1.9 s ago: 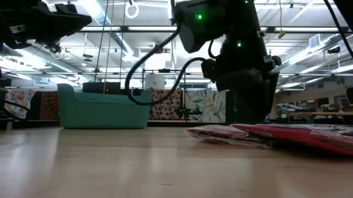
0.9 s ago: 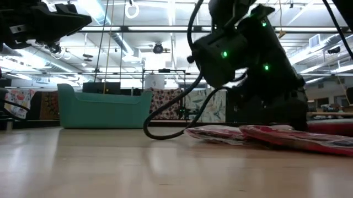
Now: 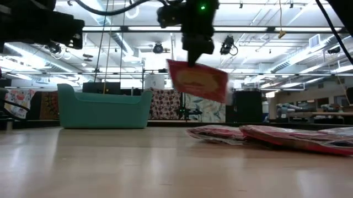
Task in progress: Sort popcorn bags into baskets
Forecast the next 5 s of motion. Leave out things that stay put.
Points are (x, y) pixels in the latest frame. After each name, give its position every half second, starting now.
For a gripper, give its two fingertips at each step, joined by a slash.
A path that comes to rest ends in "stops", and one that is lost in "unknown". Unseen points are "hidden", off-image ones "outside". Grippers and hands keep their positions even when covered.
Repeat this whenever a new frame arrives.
red popcorn bag: (199, 82) (167, 78) (138, 67) (115, 68) (112, 95) (109, 105) stops
red popcorn bag: (304, 140) (304, 140) (304, 140) (304, 140) (304, 140) (304, 140) (304, 140) (304, 140) (300, 139) (260, 133) (236, 130)
red popcorn bag: (230, 136) (230, 136) (230, 136) (230, 136) (230, 136) (230, 136) (230, 136) (230, 136) (227, 135) (212, 133) (204, 132)
robot's left gripper: (84, 24)/(75, 21) (75, 38)/(65, 33) (59, 27)/(46, 21) (55, 27)/(41, 21) (55, 29)/(41, 23) (55, 30)/(41, 24) (88, 42)/(83, 40) (92, 24)/(88, 24) (92, 15)/(89, 16) stops
robot's right gripper: (190, 67)/(190, 67) (160, 64)/(160, 64) (133, 51)/(133, 51) (116, 55)/(116, 55) (120, 76)/(121, 74) (130, 62)/(131, 61) (186, 77)/(185, 80) (255, 93)/(249, 96) (310, 125)/(298, 125) (249, 132)/(242, 126) (228, 117)/(225, 113)

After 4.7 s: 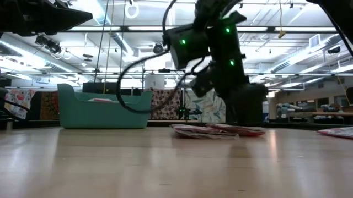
red popcorn bag: (236, 130) (236, 130) (236, 130) (234, 130) (233, 129) (228, 122) (208, 105) (186, 87) (151, 67) (121, 53) (113, 47)
red popcorn bag: (204, 132) (204, 132) (202, 131) (196, 131) (191, 131) (189, 132) stops
robot's left gripper: (92, 16)/(89, 16) (92, 16)/(89, 17) (92, 17)/(89, 17) (92, 17)/(89, 17) (92, 17)/(89, 17) (92, 17)/(89, 18) (92, 18)/(89, 19) (92, 19)/(88, 18) (89, 20)/(84, 18) (79, 15)/(71, 11) (73, 22)/(63, 16)
robot's right gripper: (242, 127)/(237, 122) (227, 118)/(225, 112) (238, 138)/(234, 123) (242, 136)/(238, 123) (241, 142)/(239, 136) (232, 119)/(232, 118) (214, 81)/(214, 80) (191, 55)/(191, 55) (161, 36)/(161, 36) (135, 27)/(135, 27) (121, 18)/(121, 18)

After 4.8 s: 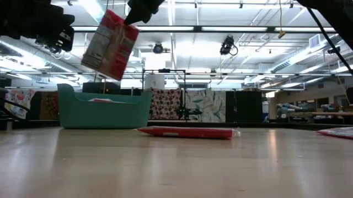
red popcorn bag: (110, 46) (117, 50) (127, 66) (132, 77) (131, 80) (129, 84) (127, 89) (121, 102) stops
robot's left gripper: (73, 19)/(64, 13) (73, 24)/(63, 17) (74, 27)/(65, 20) (74, 27)/(65, 20) (74, 27)/(65, 20) (74, 27)/(65, 20) (74, 27)/(65, 20) (74, 27)/(65, 20) (82, 32)/(75, 27) (89, 33)/(84, 31) (109, 53)/(106, 53)
robot's right gripper: (125, 21)/(125, 21) (125, 24)/(125, 24) (138, 43)/(138, 43) (139, 53)/(139, 53) (136, 54)/(136, 54) (135, 58)/(135, 58) (136, 59)/(137, 58) (140, 65)/(143, 64) (142, 75)/(143, 75) (191, 103)/(191, 103) (211, 99)/(210, 98)

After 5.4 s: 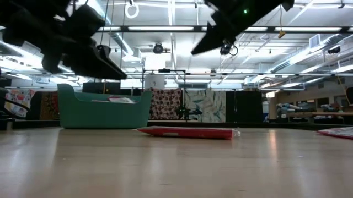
red popcorn bag: (188, 133) (188, 133) (188, 133) (188, 133) (188, 133) (178, 130) (150, 57) (110, 88) (106, 96) (105, 99) (105, 99)
red popcorn bag: (349, 134) (349, 134) (349, 134) (349, 134) (349, 134) (349, 134) (349, 134) (349, 134) (349, 134) (349, 134) (342, 134)
robot's left gripper: (125, 76)/(122, 78) (133, 102)/(124, 109) (134, 104)/(124, 112) (151, 107)/(142, 119) (157, 122)/(149, 136) (146, 128)/(145, 129) (127, 52)/(127, 52) (94, 78)/(94, 78) (100, 73)/(102, 77) (123, 69)/(122, 73) (124, 69)/(122, 73)
robot's right gripper: (192, 54)/(194, 55) (188, 50)/(190, 51) (193, 49)/(196, 48) (194, 51)/(197, 50) (194, 51)/(197, 50) (194, 51)/(196, 50) (195, 53)/(198, 52) (195, 53)/(197, 52) (203, 64)/(206, 63) (315, 106)/(315, 104) outside

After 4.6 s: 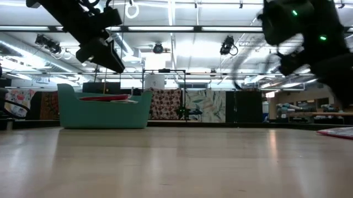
red popcorn bag: (349, 134) (340, 134) (204, 134) (202, 134) (202, 133) (201, 133) (187, 103) (151, 93) (111, 90) (104, 95) (103, 96)
robot's left gripper: (124, 69)/(123, 72) (124, 69)/(122, 73) (122, 74)/(118, 76) (137, 98)/(130, 102) (169, 112)/(157, 125) (168, 132)/(161, 141) (156, 104)/(156, 104) (125, 59)/(125, 59) (96, 82)/(96, 82) (102, 76)/(104, 80) (106, 69)/(107, 68)
robot's right gripper: (348, 110)/(347, 108) (339, 137)/(338, 139) (219, 72)/(217, 76) (217, 77)/(217, 78) (224, 82)/(224, 83) (222, 80)/(222, 82) (223, 78)/(223, 79) (223, 78)/(224, 78) (221, 77)/(222, 77) (222, 77)/(222, 77) (227, 71)/(228, 71)

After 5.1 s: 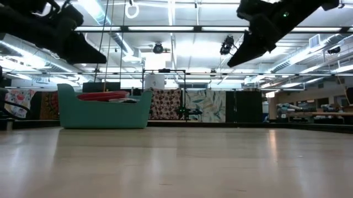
robot's left gripper: (106, 63)/(107, 61) (100, 46)/(99, 43) (95, 46)/(94, 42) stops
robot's right gripper: (227, 66)/(228, 67) (241, 51)/(241, 55) (256, 51)/(257, 55) (265, 55)/(266, 60) (269, 58)/(270, 63) stops

